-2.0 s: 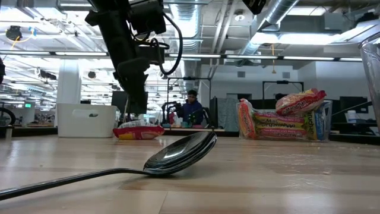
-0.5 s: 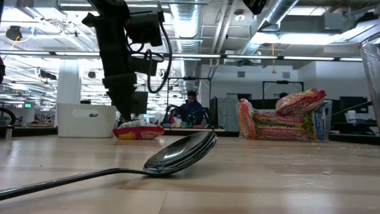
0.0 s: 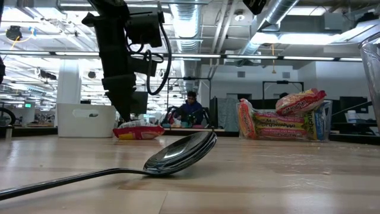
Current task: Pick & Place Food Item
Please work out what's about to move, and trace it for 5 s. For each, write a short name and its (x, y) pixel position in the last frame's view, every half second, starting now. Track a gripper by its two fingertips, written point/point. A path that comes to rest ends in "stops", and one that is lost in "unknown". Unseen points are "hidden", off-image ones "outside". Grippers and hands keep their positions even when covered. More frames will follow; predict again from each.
red and yellow ramen packet: (138, 131) (138, 131) (138, 131) (138, 131) (138, 131) (138, 131) (138, 131) (139, 131) (139, 130) (140, 124) (144, 96)
robot's left gripper: (126, 114)/(127, 119) (138, 109)/(138, 116) (145, 109)/(143, 115) (150, 108)/(146, 114) (150, 119)/(145, 128) (153, 121)/(149, 129) (154, 122)/(150, 129) (148, 126)/(145, 133) (151, 127)/(151, 129) (151, 128)/(151, 128) (159, 101)/(159, 101)

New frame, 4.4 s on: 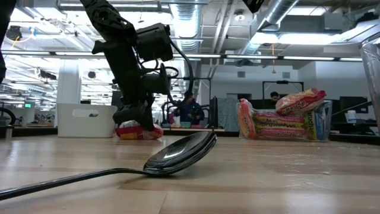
red and yellow ramen packet: (139, 130) (143, 102) (147, 73) (151, 45) (162, 28) (171, 15) (175, 14) (184, 16) (188, 11) (191, 6) (198, 1)
robot's left gripper: (151, 128)/(151, 128) (158, 108)/(158, 108) (162, 64)/(162, 64) (153, 19)/(153, 19) outside outside outside outside outside outside outside
robot's right gripper: outside outside outside outside outside outside (229, 1)/(229, 4) (227, 30)/(226, 33) (229, 19)/(227, 24) (230, 10)/(222, 23) outside/(218, 9)

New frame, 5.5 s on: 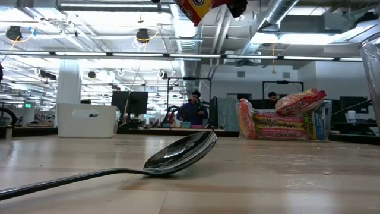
red and yellow ramen packet: (198, 0) (199, 1) (200, 1) (202, 2) (201, 14) (204, 33) (225, 55) (251, 63) (269, 77) (268, 86) (270, 86)
robot's right gripper: outside outside outside outside (220, 7)/(220, 7) (220, 21)/(220, 21) (238, 45)/(238, 45) (263, 51)/(263, 51) (275, 60)/(275, 60) (273, 70)/(273, 70) (275, 69)/(275, 69)

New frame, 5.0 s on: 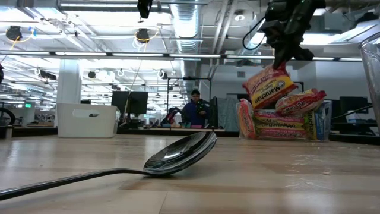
red and yellow ramen packet: (270, 86) (270, 90) (271, 94) (272, 97) stops
robot's right gripper: (275, 69)/(275, 69) (276, 79)/(276, 79) (282, 81)/(283, 81) (284, 83)/(291, 83) (280, 82)/(287, 82) (285, 71)/(285, 71) (287, 84)/(287, 84) (289, 93)/(289, 93) (287, 90)/(287, 90) (284, 76)/(284, 76) (250, 12)/(250, 12)

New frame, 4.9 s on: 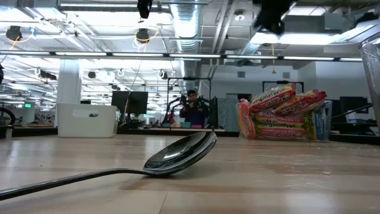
robot's right gripper: (254, 33)/(254, 33) outside outside outside outside outside outside outside outside outside outside

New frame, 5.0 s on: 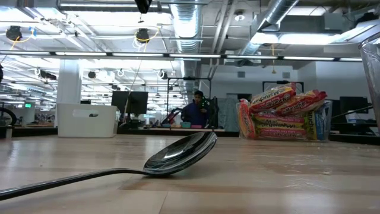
robot's right gripper: outside outside outside (297, 6)/(297, 6) (289, 27)/(289, 27) (287, 38)/(287, 38) (286, 43)/(286, 43) stops

